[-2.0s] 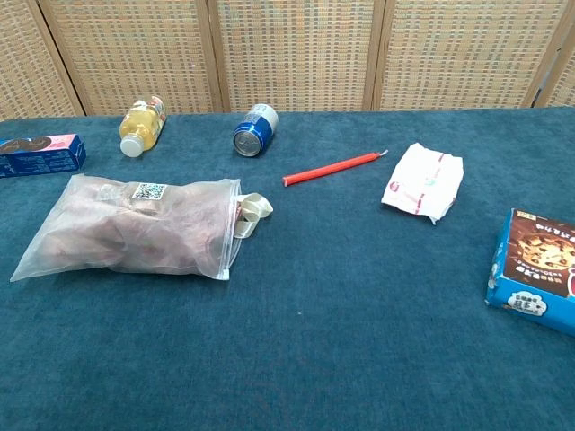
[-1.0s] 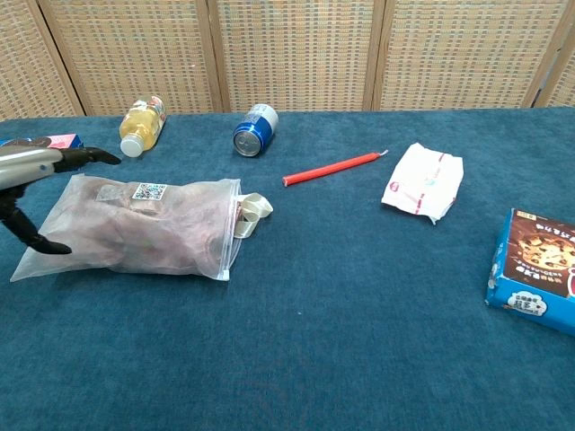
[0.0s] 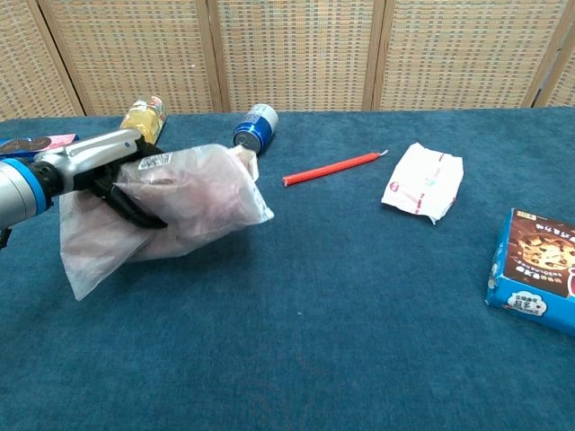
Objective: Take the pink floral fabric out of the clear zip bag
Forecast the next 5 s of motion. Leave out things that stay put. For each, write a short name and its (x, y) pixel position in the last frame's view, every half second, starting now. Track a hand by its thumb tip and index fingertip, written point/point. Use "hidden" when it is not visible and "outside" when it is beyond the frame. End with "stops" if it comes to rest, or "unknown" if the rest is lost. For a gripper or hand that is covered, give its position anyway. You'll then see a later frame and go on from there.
clear zip bag: (157, 207) (223, 109) (274, 83) (298, 83) (329, 86) (365, 78) (392, 61) (394, 52) (397, 48) (402, 41) (408, 32)
pink floral fabric: (164, 202) (230, 101) (281, 75) (305, 76) (337, 79) (371, 72) (397, 55) (398, 46) (401, 42) (405, 35) (409, 28)
left robot hand: (166, 225)/(183, 163) (221, 149)/(225, 65) (276, 123)/(270, 38) (297, 125)/(292, 42) (324, 128)/(319, 43) (355, 119)/(349, 30) (378, 103)/(373, 12) (379, 92)/(374, 3) (383, 88)/(376, 2) (389, 80)/(380, 1) (397, 71)/(385, 0)
right robot hand: outside outside outside outside (553, 4)/(548, 0) (523, 4)/(516, 0) outside outside outside outside outside

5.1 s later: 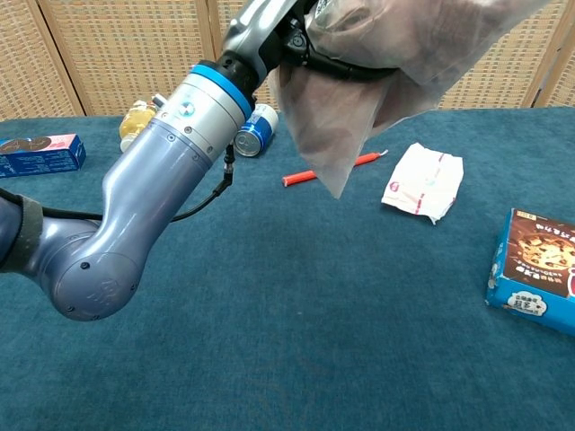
clear zip bag: (409, 31) (410, 30) (411, 30) (408, 31) (388, 39) (379, 52) (401, 76) (443, 121) (412, 101) (405, 121) (388, 123)
pink floral fabric: (411, 26) (410, 25) (410, 25) (405, 27) (388, 33) (381, 45) (402, 66) (442, 106) (412, 88) (405, 106) (388, 108)
left robot hand: (399, 69)/(386, 0) (394, 70)/(386, 0) (390, 72)/(385, 0) (383, 74)/(379, 0) (374, 79)/(363, 0) (344, 93)/(328, 0) (298, 99)/(291, 3) (261, 114)/(285, 30) (239, 161)/(278, 97) (242, 205)/(292, 144) (255, 215)/(304, 153)
right robot hand: outside outside outside outside outside outside outside outside (417, 27)/(441, 7) (393, 19)/(423, 0) (370, 22)/(401, 2)

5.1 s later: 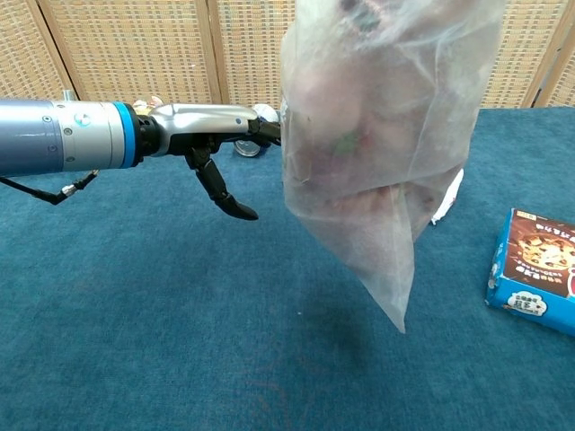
clear zip bag: (385, 124) (374, 128) (366, 132) (362, 135) (359, 138) stops
pink floral fabric: (385, 109) (375, 114) (367, 118) (363, 121) (360, 123) stops
left robot hand: (258, 217)/(306, 155) (279, 213)/(323, 162) (289, 212)/(330, 167) (295, 217)/(335, 174) (299, 223)/(339, 182) (301, 229)/(341, 190) (300, 233)/(341, 195) (290, 232)/(334, 195) (288, 233)/(332, 196) (295, 238)/(335, 200) (298, 233)/(335, 198)
right robot hand: (366, 22)/(397, 2) (354, 28)/(387, 5) (344, 33)/(378, 8) (338, 35)/(372, 10) (336, 35)/(370, 10) (333, 33)/(367, 9) (327, 26)/(361, 3) (329, 24)/(364, 1) (331, 27)/(365, 3) stops

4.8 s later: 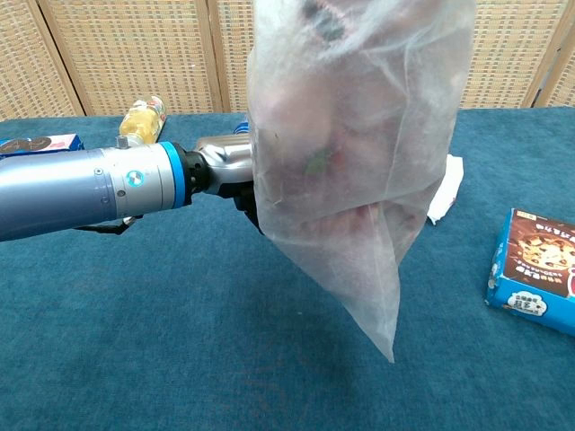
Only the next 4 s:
clear zip bag: (355, 137) (358, 135) (358, 135) (353, 134) (342, 130) (268, 150) (108, 170) (21, 178) (22, 180)
pink floral fabric: (356, 123) (359, 120) (359, 121) (358, 120) (356, 114) (358, 108) (382, 152) (398, 181) (386, 201)
left robot hand: (299, 240)/(338, 203) (297, 223)/(331, 191) (295, 220)/(323, 193) (276, 211)/(301, 185) (235, 190)/(259, 165) (150, 170)/(168, 147) outside outside outside
right robot hand: (331, 31)/(365, 6) (337, 29)/(371, 4) (341, 34)/(376, 9) (355, 34)/(386, 17) (388, 18)/(409, 26) (429, 26)/(452, 34) (465, 40)/(492, 41) (508, 48)/(534, 18) outside

